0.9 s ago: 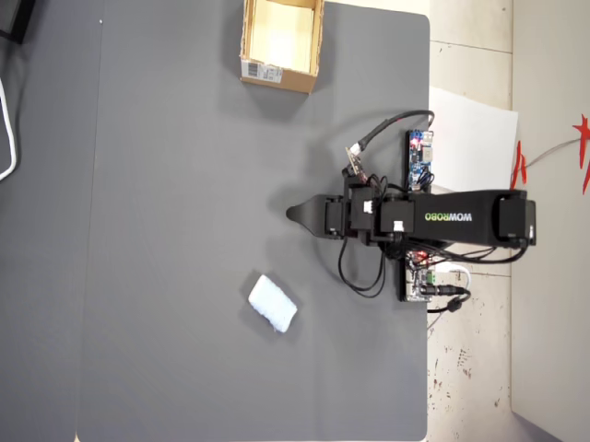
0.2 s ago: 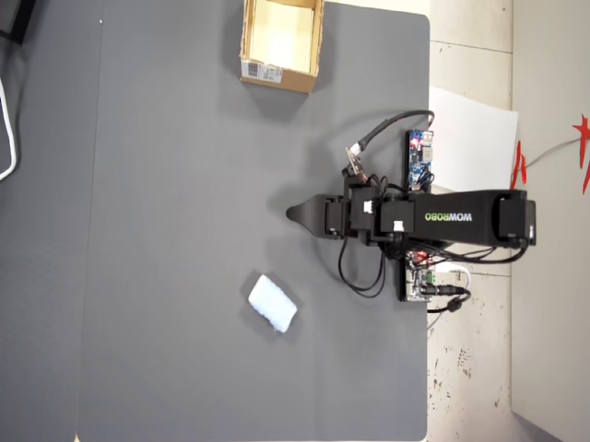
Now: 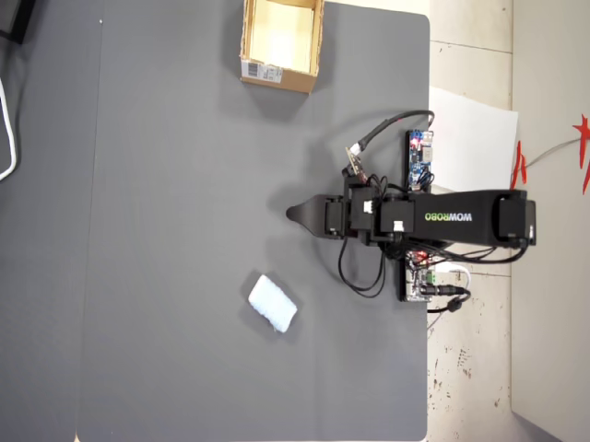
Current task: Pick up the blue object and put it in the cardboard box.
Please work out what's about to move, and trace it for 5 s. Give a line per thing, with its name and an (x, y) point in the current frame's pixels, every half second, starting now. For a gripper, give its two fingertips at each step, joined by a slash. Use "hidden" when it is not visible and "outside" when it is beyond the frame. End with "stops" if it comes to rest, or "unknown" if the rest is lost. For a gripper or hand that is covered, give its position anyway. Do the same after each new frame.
light blue sponge: (273, 303) (273, 303) (273, 303) (274, 302) (275, 302) (276, 301) (265, 297) (258, 254) (274, 170) (290, 87) (285, 30)
black robot gripper: (287, 214)/(293, 215) (287, 226)/(293, 225) (289, 248)/(302, 227) (282, 268)/(297, 250) (276, 289)/(291, 272) (270, 309)/(285, 294) (257, 311)/(274, 295) (245, 264)/(259, 259) (259, 164)/(270, 176) (279, 70)/(285, 92) (277, 8)/(279, 41)

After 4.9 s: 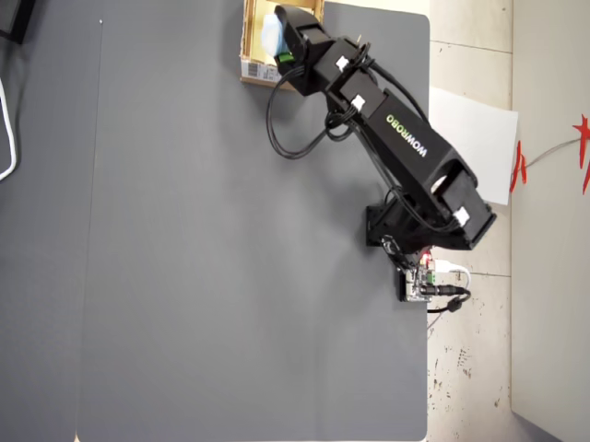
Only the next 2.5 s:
light blue sponge: (284, 32) (287, 22) (294, 20) stops
black robot gripper: (276, 9)/(279, 39) (280, 1)/(277, 49) (253, 53)/(265, 89) (268, 150)/(277, 164) (279, 208)/(286, 210) (284, 212)/(290, 213)

